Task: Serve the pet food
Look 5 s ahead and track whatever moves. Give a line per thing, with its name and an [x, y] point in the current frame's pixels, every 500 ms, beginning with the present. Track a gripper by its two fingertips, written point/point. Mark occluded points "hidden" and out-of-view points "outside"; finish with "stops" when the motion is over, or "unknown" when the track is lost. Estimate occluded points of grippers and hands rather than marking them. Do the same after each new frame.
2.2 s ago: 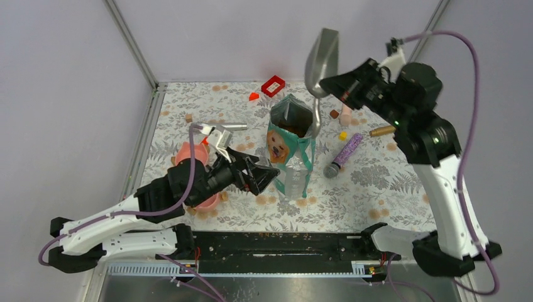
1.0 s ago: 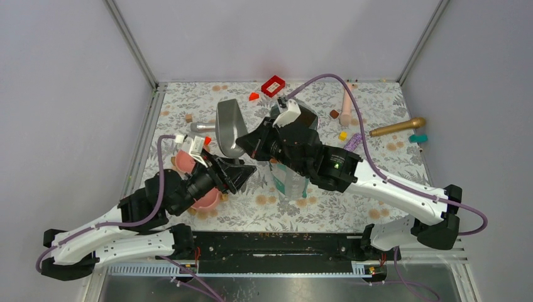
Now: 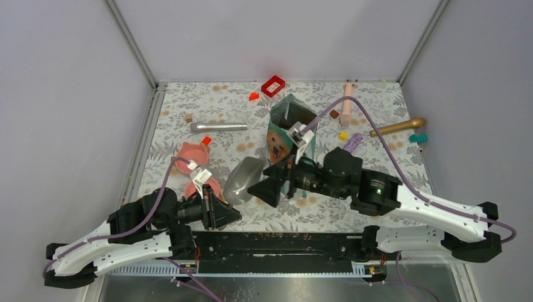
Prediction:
metal scoop: [240, 184] [264, 212] [269, 222] [276, 221] [284, 205] [283, 198] [277, 196] [270, 193] [251, 187] [239, 183] [235, 183]
robot's left gripper: [241, 214]/[242, 215] [249, 238]/[251, 240] [253, 247]/[254, 249] [256, 245]/[259, 251] [257, 199]/[265, 206] [260, 195]/[263, 197] [261, 195]/[263, 195] [250, 193]/[252, 194] [233, 188]/[236, 187] [219, 187]/[222, 186] [216, 186]/[219, 185]
robot's right gripper: [248, 188]/[263, 172] [277, 219]/[287, 197] [276, 221]/[285, 203] [285, 214]/[285, 214] [300, 198]/[300, 198] [295, 196]/[295, 196] [293, 194]/[293, 194] [301, 187]/[317, 182] [317, 120]/[347, 117] [302, 127]/[323, 122] [315, 121]/[320, 120]

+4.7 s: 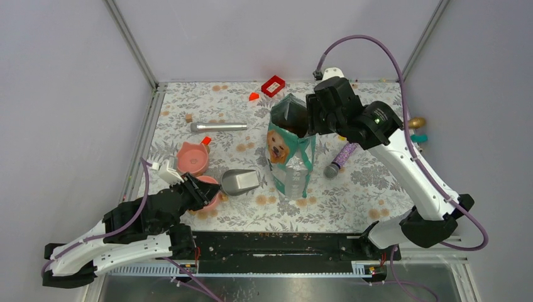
metal scoop: [236, 183] [234, 183] [234, 176] [227, 170] hidden hidden hidden hidden [270, 179] [269, 175] [268, 172]
teal pet food bag: [292, 146] [296, 145] [315, 152] [303, 171] [298, 177] [295, 179] [292, 181] [296, 178] [300, 175] [303, 177] [304, 178]
robot's left gripper: [217, 186]/[220, 185] [216, 186]/[219, 185] [215, 181]/[218, 180] [207, 174]/[209, 173] [199, 174]/[201, 171] [217, 174]/[220, 171] [246, 172]/[250, 170] [261, 181]/[263, 179] [255, 184]/[256, 182] [252, 179]/[253, 177] [253, 175]/[254, 172]
robot's right gripper: [309, 123]/[322, 121] [319, 120]/[319, 120] [337, 126]/[337, 126] [288, 145]/[288, 145] [267, 151]/[267, 151] [264, 156]/[264, 156] [263, 156]/[263, 156] [273, 167]/[273, 167] [279, 167]/[279, 167] [289, 160]/[289, 160] [295, 153]/[295, 153]

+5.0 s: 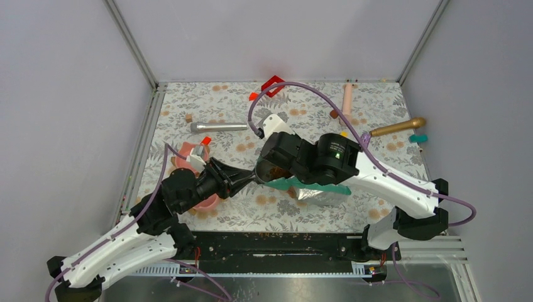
metal scoop: [268, 172] [269, 171] [263, 176] [259, 180] [269, 178] [270, 178] [266, 179] [251, 176] [228, 165] [209, 152] [199, 156]
robot's left gripper: [253, 175]/[254, 172] [250, 174]/[250, 171] [243, 178]/[243, 176] [236, 183]/[237, 180] [245, 179]/[245, 176] [254, 180]/[253, 178] [246, 180]/[245, 178] [229, 178]/[229, 175] [207, 172]/[207, 169] [193, 162]/[194, 159] [173, 170]/[173, 167]
robot's right gripper: [296, 153]/[296, 153] [298, 154]/[298, 154] [293, 156]/[293, 156] [286, 162]/[286, 162] [293, 163]/[293, 163] [301, 164]/[301, 164] [303, 163]/[303, 163] [305, 159]/[305, 159] stops

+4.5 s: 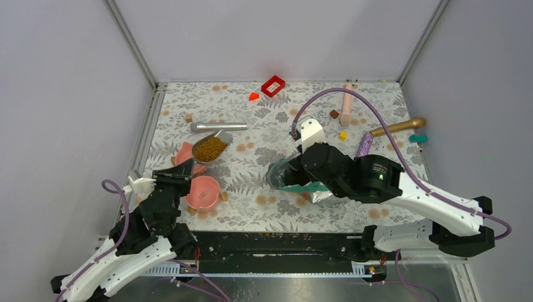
metal scoop: [207, 151] [199, 156] [190, 161] [181, 166] [182, 163] [183, 161] hidden hidden [208, 144] [217, 145] [233, 147]
robot's left gripper: [191, 162]/[192, 159] [173, 171]/[173, 168] [168, 182]/[170, 178] [170, 177]/[172, 173] [171, 174]/[172, 170] [171, 169]/[172, 165] [172, 164]/[174, 160] [169, 159]/[172, 155] [175, 153]/[179, 150] [210, 139]/[212, 137] [225, 136]/[227, 133]
robot's right gripper: [307, 156]/[307, 156] [307, 156]/[307, 156] [305, 157]/[305, 157] [303, 158]/[303, 158] [304, 157]/[304, 157] [304, 157]/[304, 157] [306, 157]/[306, 157] [308, 158]/[308, 158] [314, 150]/[314, 150] [305, 139]/[305, 139] [294, 138]/[294, 138]

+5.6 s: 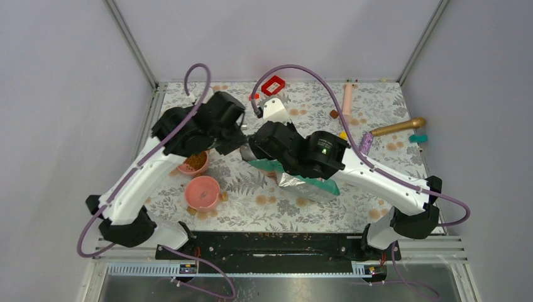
metal scoop: [253, 149] [265, 156] [270, 162] [264, 167] [261, 171] [262, 164] [258, 164] [255, 167] [270, 156] [268, 158] [262, 162]
robot's left gripper: [240, 143]/[244, 140] [250, 152]/[254, 150] [258, 165]/[262, 162] [246, 166]/[248, 163] [240, 172]/[242, 170] [249, 162]/[251, 159] [236, 162]/[238, 160] [231, 165]/[232, 163] [256, 152]/[257, 149] [245, 155]/[245, 152] [239, 161]/[239, 158]
robot's right gripper: [284, 137]/[284, 137] [270, 143]/[270, 143] [270, 153]/[270, 153] [279, 152]/[279, 152] [277, 155]/[277, 155] [275, 147]/[275, 147] [281, 144]/[281, 144] [276, 149]/[276, 149] [285, 143]/[285, 143] [293, 141]/[293, 141] [290, 144]/[290, 144]

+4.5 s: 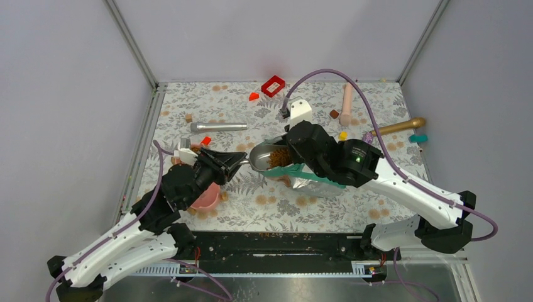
metal scoop: [267, 158] [261, 162] [252, 161] [241, 151] [229, 141] [208, 137] [191, 144] [181, 155] [174, 161] [177, 159] hidden
robot's left gripper: [244, 156]/[245, 152] [238, 161]/[238, 158] [228, 162]/[227, 158] [217, 155]/[216, 153] [211, 147]/[210, 143] [190, 148]/[189, 144] [176, 162]/[176, 158] [161, 178]/[160, 174] [160, 169]/[161, 165] [159, 165]/[160, 161] [159, 162]/[160, 158]
robot's right gripper: [293, 141]/[293, 141] [289, 144]/[289, 144] [296, 140]/[296, 140] [299, 141]/[299, 141] [304, 142]/[304, 142] stops

